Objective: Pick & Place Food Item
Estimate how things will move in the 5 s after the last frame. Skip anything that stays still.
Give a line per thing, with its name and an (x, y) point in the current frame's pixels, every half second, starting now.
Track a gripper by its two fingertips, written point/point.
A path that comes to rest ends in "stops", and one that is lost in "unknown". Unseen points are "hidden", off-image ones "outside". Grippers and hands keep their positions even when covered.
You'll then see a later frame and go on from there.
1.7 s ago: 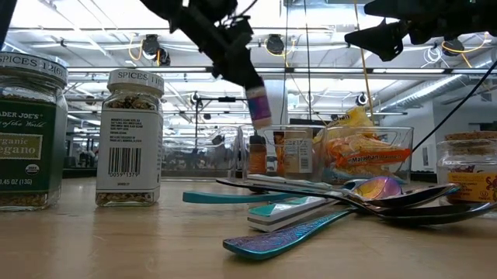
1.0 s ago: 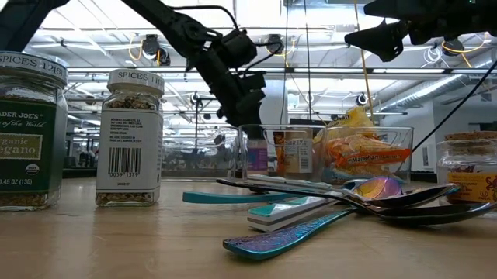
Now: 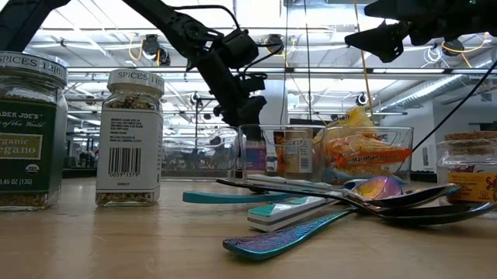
robot's left gripper: (250, 136)/(260, 138) (254, 133)/(264, 137) (254, 134)/(263, 137) (249, 127)/(258, 130) (280, 94)/(286, 85) (299, 104)/(302, 104) (304, 130)/(304, 130) (295, 139)/(296, 140) (293, 137)/(294, 137) (300, 105)/(302, 103) (267, 48)/(269, 32)
robot's right gripper: (367, 10)/(347, 39) (367, 10)/(347, 39) (367, 11)/(348, 40) (367, 12)/(348, 40) (367, 12)/(348, 41) (367, 10)/(348, 39) (367, 9)/(347, 38) (367, 10)/(347, 39) (367, 10)/(348, 39) (367, 11)/(348, 39) outside/(357, 20)

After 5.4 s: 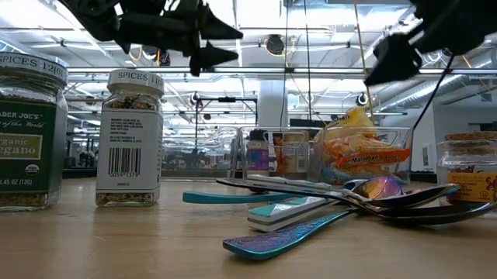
small cork-lidded saffron jar: (474, 172) (474, 172) (459, 149) (428, 117) (330, 54) (279, 87) (294, 104) (295, 119) stops
robot's left gripper: (240, 56)/(243, 37) (239, 63)/(244, 43) (240, 62)/(244, 43) (240, 62)/(244, 44) (240, 62)/(244, 44) (239, 64)/(243, 47) stops
robot's right gripper: (423, 45)/(370, 80) outside/(443, 158) outside/(448, 156) (444, 76)/(423, 92) (337, 26)/(334, 39) (280, 69)/(283, 77) (294, 90)/(297, 97) (294, 106)/(298, 111) (295, 107)/(300, 113) (292, 108)/(300, 118) (291, 99)/(298, 110)

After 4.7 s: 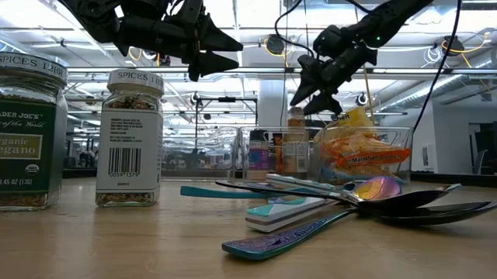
white-label seasoning jar: (130, 138) (130, 138) (130, 138) (130, 138) (130, 138) (131, 138) (131, 135) (140, 137) (145, 138) stops
robot's left gripper: (239, 65)/(243, 48) (238, 67)/(242, 51) (229, 91)/(233, 77) (215, 87)/(208, 69) (169, 38)/outside (162, 85)/(139, 59) (155, 97)/(122, 65) (171, 102)/(146, 75) (176, 104)/(156, 76) (199, 96)/(182, 62) (220, 48)/outside
robot's right gripper: (291, 104)/(298, 114) (289, 79)/(294, 92) outside/(319, 1) outside outside outside outside stops

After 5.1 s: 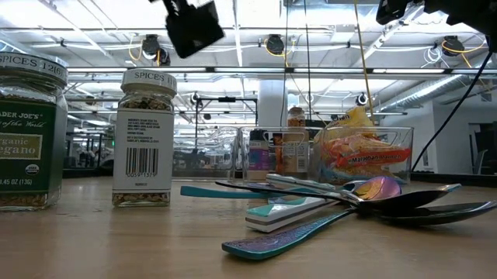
white-label seasoning jar: (145, 138) (145, 138) (150, 135) (185, 105) (259, 20) (265, 20) (272, 12) (286, 4) (292, 2) (280, 5) (276, 5)
robot's left gripper: (217, 37)/outside (171, 79)/(148, 50) (165, 115)/(140, 99) (202, 74)/(192, 57) (256, 3)/outside (265, 4)/outside outside outside outside (277, 18)/outside (280, 26)/outside
robot's right gripper: outside outside outside outside outside/(288, 27) (274, 27)/(270, 49) (275, 11)/(268, 31) (289, 4)/(280, 21) outside/(289, 5) outside/(275, 11) outside/(266, 14)

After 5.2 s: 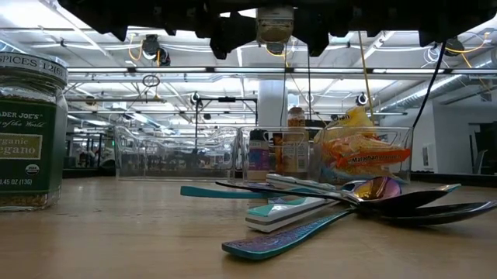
small cork-lidded saffron jar: (296, 120) (296, 120) (296, 120) (296, 120) (296, 120) (296, 120) (296, 120) (296, 120) (296, 120) (296, 120) (289, 147)
white-label seasoning jar: (275, 5) (272, 3) (270, 1) (270, 1) (270, 1) (269, 1) (269, 2) (270, 3) (276, 6) (291, 58) (298, 107)
robot's left gripper: (280, 27)/(281, 1) (279, 42)/(281, 5) (281, 26)/outside (282, 15)/outside (281, 4)/outside (281, 23)/(281, 5) (280, 26)/(281, 9) (280, 27)/(281, 9) (270, 28)/outside outside (234, 7)/outside
robot's right gripper: outside/(266, 14) outside outside outside outside/(309, 9) outside outside outside outside (285, 33)/(288, 41) (294, 99)/(298, 104)

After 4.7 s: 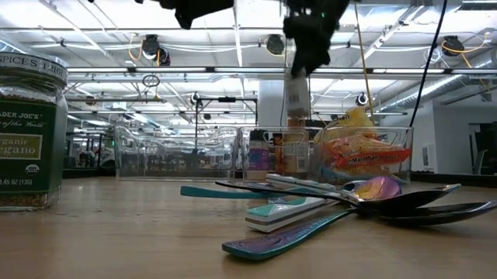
small cork-lidded saffron jar: (296, 120) (284, 164) stops
white-label seasoning jar: (298, 91) (298, 118) (299, 119) (303, 147) (298, 157) (305, 157) stops
green-label oregano jar: (23, 132) (23, 132) (23, 132) (23, 132) (23, 132) (23, 132) (25, 132) (28, 132) (30, 133) (142, 65) (231, 11)
brown spice jar with barcode: (295, 153) (304, 158) (306, 164) (305, 168) (305, 168) hidden hidden hidden hidden hidden hidden
robot's left gripper: (234, 3)/outside (234, 8)/outside (234, 10)/outside (234, 11)/outside (234, 10)/outside (234, 12)/outside (176, 37)/(164, 10) (76, 70)/(1, 17) (75, 109)/(13, 82) (135, 51)/(111, 25) (232, 10)/(230, 0)
robot's right gripper: (294, 71)/(298, 78) (295, 102)/(299, 107) (296, 100)/(299, 106) (299, 125)/(303, 129) (303, 139)/(307, 143) (305, 125)/(311, 132) (317, 37)/(318, 53) (319, 17)/(320, 30) (316, 13)/(317, 27) (317, 13)/(319, 27) outside/(330, 16)

